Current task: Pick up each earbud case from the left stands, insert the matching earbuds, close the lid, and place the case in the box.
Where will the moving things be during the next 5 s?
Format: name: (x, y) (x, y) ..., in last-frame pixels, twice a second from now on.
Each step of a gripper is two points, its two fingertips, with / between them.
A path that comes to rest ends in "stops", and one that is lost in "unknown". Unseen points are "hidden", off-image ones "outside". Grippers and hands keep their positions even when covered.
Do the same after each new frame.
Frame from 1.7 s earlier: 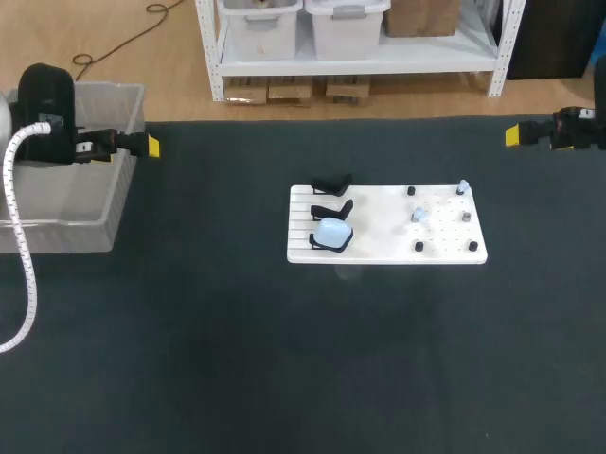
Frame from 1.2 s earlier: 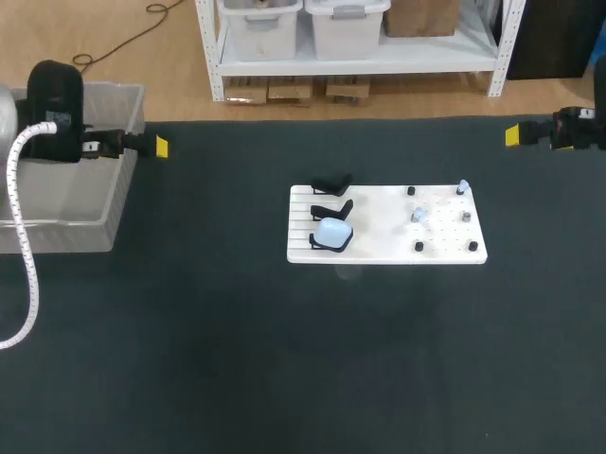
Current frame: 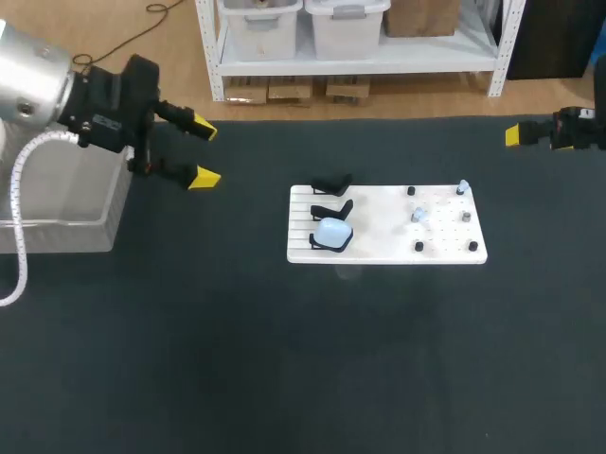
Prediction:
light blue earbud case: (332, 233) (332, 233) (332, 233) (332, 233) (332, 233) (332, 233) (332, 233) (333, 232) (334, 232) (333, 228) (327, 209)
robot's left gripper: (212, 135)/(215, 177) (248, 155)/(242, 198) (268, 177)/(264, 217) (291, 191)/(291, 229) (299, 206)/(299, 246) (311, 213)/(312, 250) (318, 217)/(320, 248) (323, 219)/(324, 245) (327, 222)/(328, 242) (329, 225)/(330, 242) (326, 217)/(327, 227)

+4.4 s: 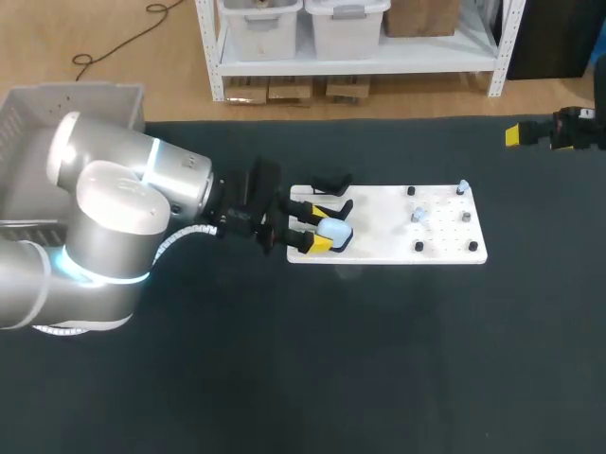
light blue earbud case: (334, 232) (328, 213) (321, 196) (317, 191) (321, 196) (327, 203) (325, 206) (326, 207) stops
robot's left gripper: (329, 224)/(330, 243) (327, 223)/(328, 233) (319, 190)/(319, 202) (316, 190)/(316, 202) (317, 191)/(317, 202) (328, 203)/(327, 215) (325, 206)/(325, 217) (326, 206)/(326, 218) (331, 206)/(330, 218) stops
robot's right gripper: (509, 141)/(551, 144) (509, 141)/(551, 144) (509, 141)/(551, 144) (509, 141)/(551, 144) (509, 141)/(551, 144) (488, 158)/(529, 153) (431, 195)/(472, 180) (396, 210)/(438, 193) (386, 227)/(428, 207) (356, 229)/(397, 208) (335, 225)/(377, 206)

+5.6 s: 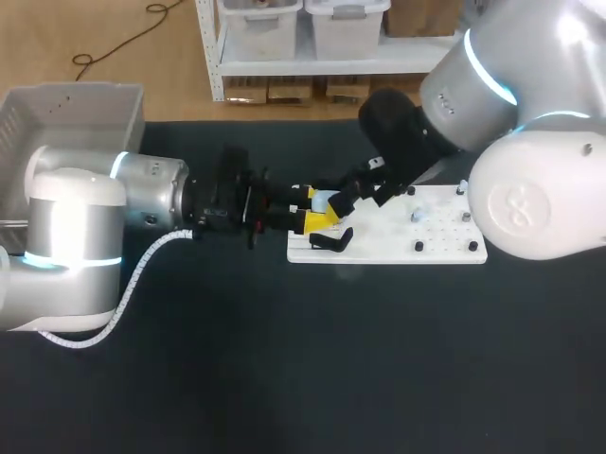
robot's right gripper: (333, 219)/(376, 202) (335, 211)/(379, 196) (343, 180)/(387, 164) (415, 175)/(462, 148) (457, 185)/(505, 151) (451, 183)/(497, 155) (455, 189)/(487, 171) (460, 194)/(483, 181) (459, 194)/(480, 182) (458, 193)/(477, 182) (459, 192)/(475, 183)

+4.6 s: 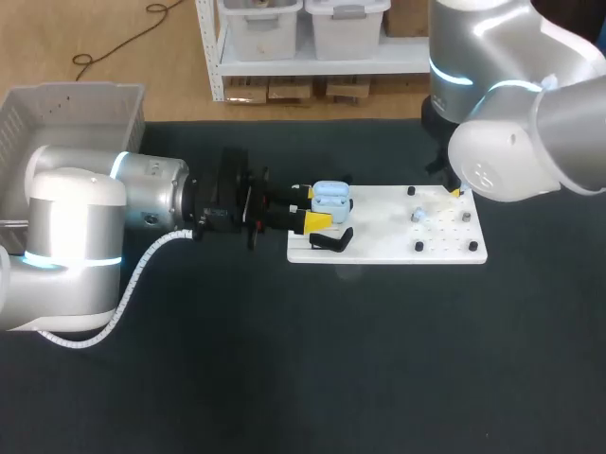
light blue earbud: (463, 186) (463, 186) hidden hidden (460, 165) (439, 165) (419, 169) (397, 179) (385, 178) (379, 179) (364, 187)
robot's right gripper: (458, 193)/(476, 183) (461, 193)/(474, 185) (462, 192)/(471, 187) (463, 185)/(471, 180) (463, 173)/(473, 168) (423, 170)/(435, 167) (420, 172)/(432, 169) (390, 183)/(402, 184) (380, 180)/(392, 182) (375, 183)/(388, 185) (361, 190)/(374, 191)

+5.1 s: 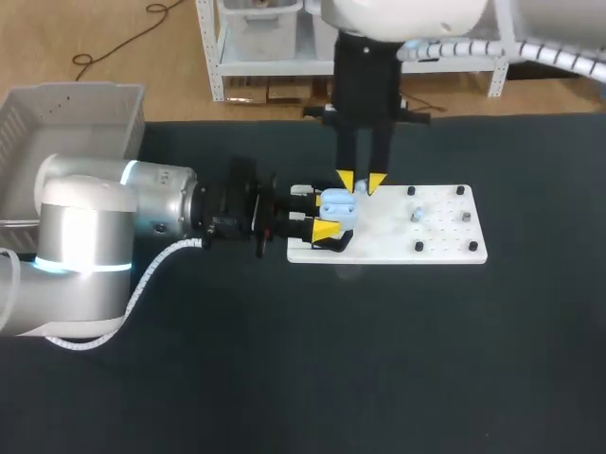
light blue earbud: (361, 188) (348, 193) (344, 197) (344, 198) (344, 200) (345, 201) (346, 203) (347, 207) stops
robot's right gripper: (357, 191)/(370, 192) (345, 197)/(358, 199) (343, 200)/(355, 202) (341, 201)/(353, 202) (342, 202)/(354, 204) (344, 203)/(356, 204) (344, 205)/(356, 206) (325, 195)/(370, 201) (374, 179)/(415, 184) (427, 182)/(457, 186) (425, 204)/(453, 206)

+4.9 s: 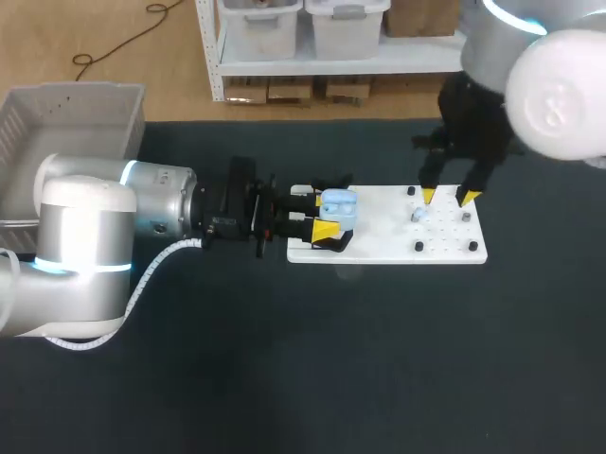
light blue earbud: (419, 214) (419, 214) (419, 214) (419, 214) (419, 214) (419, 215) (421, 211) (423, 194) (400, 178) (360, 185) (343, 193)
robot's right gripper: (429, 202)/(458, 204) (413, 214)/(443, 216) (412, 216)/(439, 219) (414, 217)/(436, 220) (413, 217)/(432, 220) (416, 217)/(426, 219) (416, 213)/(426, 215) (424, 197)/(434, 199) (398, 180)/(410, 181) (354, 190)/(366, 190) (338, 195)/(350, 195)

